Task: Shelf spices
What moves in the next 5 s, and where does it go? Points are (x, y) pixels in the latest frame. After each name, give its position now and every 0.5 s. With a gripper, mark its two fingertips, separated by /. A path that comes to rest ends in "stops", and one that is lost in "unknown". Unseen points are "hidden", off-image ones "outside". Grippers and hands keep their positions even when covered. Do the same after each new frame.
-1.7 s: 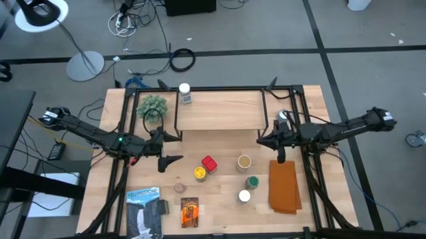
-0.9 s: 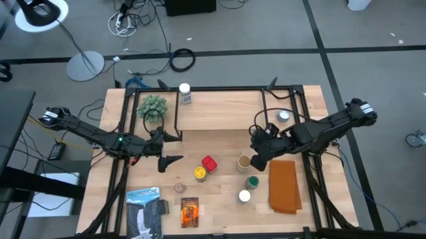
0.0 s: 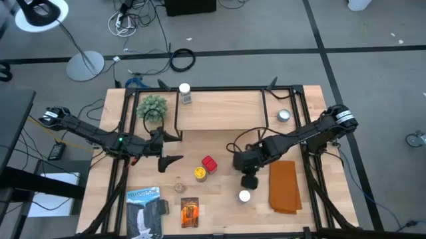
tan-lidded spice jar: hidden hidden (225, 165) (225, 165) (225, 164) (225, 164) (224, 163) (230, 149) (238, 125) (247, 102) (252, 93)
robot's right gripper: (241, 172)/(241, 172) (240, 168)/(240, 168) (239, 169)/(240, 162) (237, 174)/(239, 158) (228, 171)/(229, 154) (222, 172)/(223, 156) (222, 170)/(222, 158) (224, 161)/(224, 148) (240, 121)/(242, 109) (246, 99)/(249, 88) (248, 98)/(252, 87)

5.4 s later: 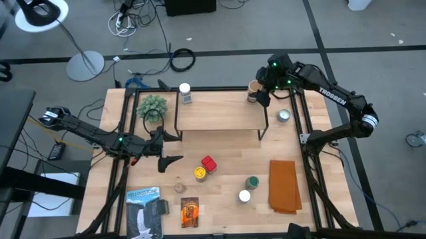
robot's right gripper: (250, 96)/(253, 86) (250, 97)/(253, 87) (250, 97)/(253, 87) (249, 95)/(252, 85) (250, 97)/(253, 86) (250, 97)/(252, 85) (250, 97)/(252, 85) (250, 96)/(252, 85) (250, 96)/(252, 85) (250, 98)/(252, 83) (248, 93)/(250, 77)

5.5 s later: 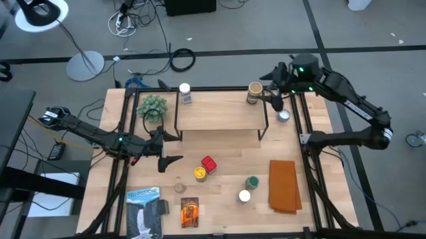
robot's right gripper: (256, 98)/(259, 80) (277, 123)/(283, 109) (269, 143)/(276, 128) (257, 171)/(264, 155) (259, 194)/(267, 179) (258, 198)/(267, 183) (252, 202)/(260, 190) (256, 200)/(264, 187) (263, 191)/(270, 179) (256, 192)/(257, 177) (250, 191)/(250, 176)

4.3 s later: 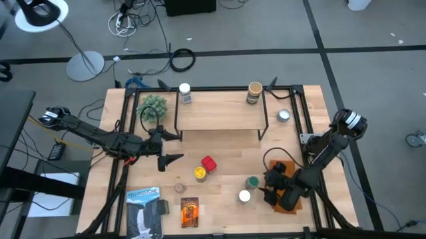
green-lidded spice jar: (252, 183) (250, 181) (250, 182) (250, 183) (250, 180) (251, 172) (247, 147) (234, 114) (224, 99) stops
robot's right gripper: (259, 189)/(263, 175) (251, 189)/(252, 175) (247, 192)/(248, 178) (246, 192)/(246, 178) (244, 187)/(244, 173) (245, 181)/(245, 173) (243, 151)/(244, 141) (226, 115)/(227, 106) (220, 105)/(222, 97) (221, 103)/(224, 93) (223, 99)/(226, 88)

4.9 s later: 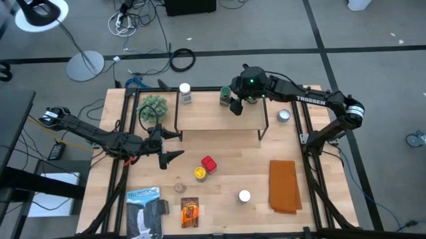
green-lidded spice jar: (225, 96) (225, 97) (227, 96) (233, 96) stops
robot's right gripper: (222, 100)/(226, 89) (222, 97)/(225, 89) (225, 96)/(228, 88) (231, 95)/(234, 86) (233, 96)/(236, 88) (232, 93)/(235, 84) (232, 94)/(235, 85) (232, 94)/(236, 85) (232, 95)/(236, 85) (233, 91)/(237, 82) (235, 98)/(237, 93)

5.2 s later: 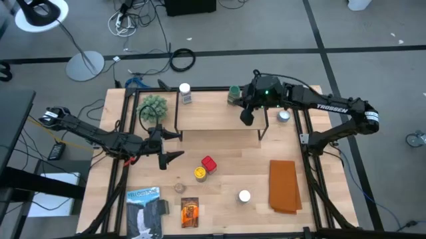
robot's right gripper: (233, 103)/(233, 102) (232, 102)/(232, 102) (238, 97)/(238, 97) (238, 97)/(238, 97) (240, 96)/(240, 96) (238, 99)/(238, 99) (240, 94)/(240, 94) (238, 106)/(238, 106) (253, 129)/(253, 129) (261, 148)/(261, 148) (256, 161)/(256, 161)

